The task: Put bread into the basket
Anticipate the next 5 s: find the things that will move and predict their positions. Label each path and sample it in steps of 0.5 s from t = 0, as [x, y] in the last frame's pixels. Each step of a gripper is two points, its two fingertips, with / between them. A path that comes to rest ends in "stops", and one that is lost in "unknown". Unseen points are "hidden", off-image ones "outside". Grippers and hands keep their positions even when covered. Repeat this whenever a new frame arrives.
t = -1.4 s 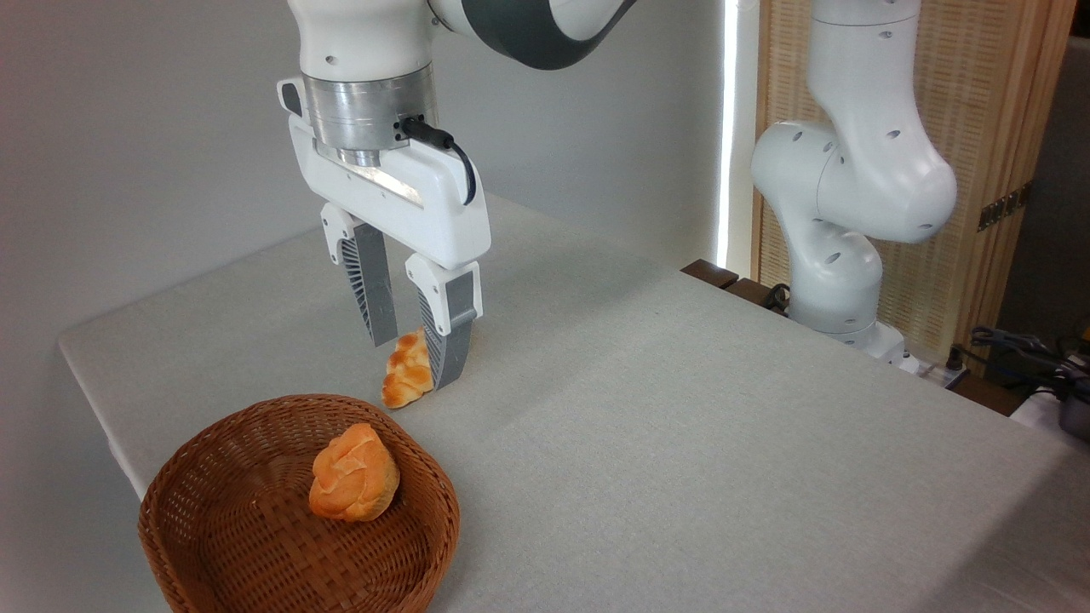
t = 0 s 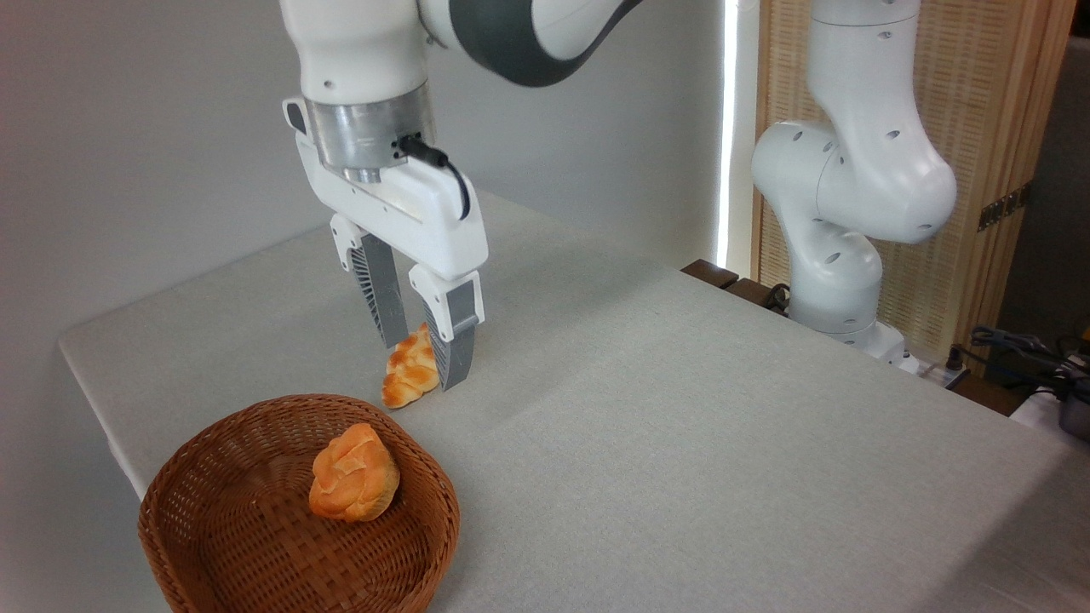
long braided bread: [424, 361] [424, 361] [424, 361] [424, 361] [424, 361] [426, 359] [405, 317] [353, 358] [301, 399] [262, 441] [278, 485]
white gripper with gray fingers: [393, 347]/[448, 390] [395, 349]/[447, 384] [396, 351]/[447, 377] [397, 352]/[446, 371] [402, 354]/[451, 376] [410, 354]/[443, 370] [388, 312]/[422, 330] [336, 348]/[374, 378] [284, 385]/[325, 426] [242, 415]/[288, 466] [243, 420]/[296, 471]

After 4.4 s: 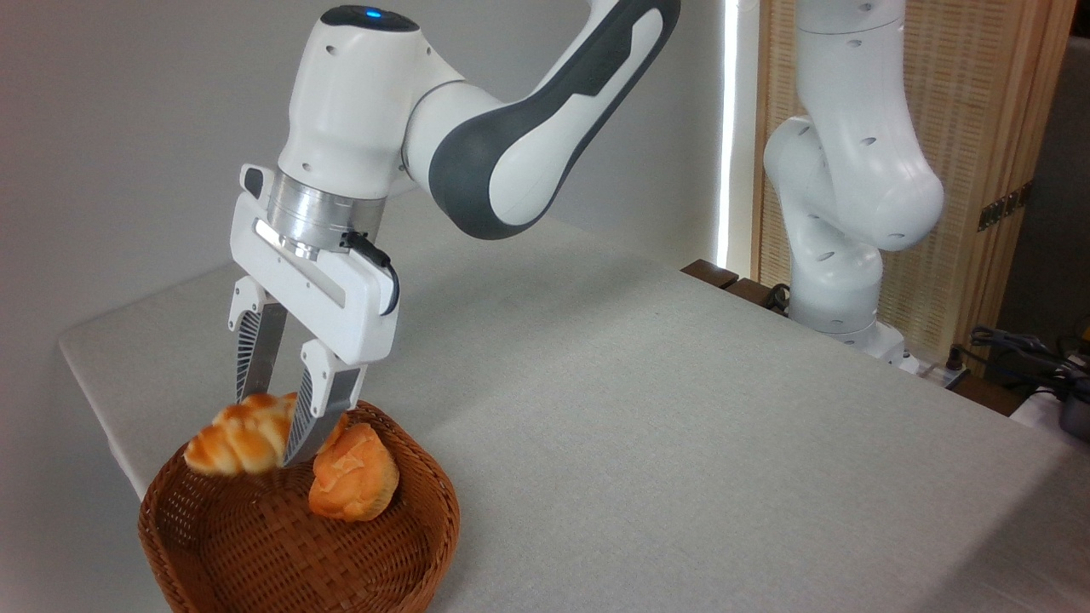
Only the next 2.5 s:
long braided bread: [259, 433] [275, 476] [281, 494] stops
white gripper with gray fingers: [242, 414]/[286, 465] [243, 419]/[295, 470] [286, 391]/[340, 438] [349, 342]/[403, 384] [364, 320]/[422, 361] [366, 315]/[427, 356]

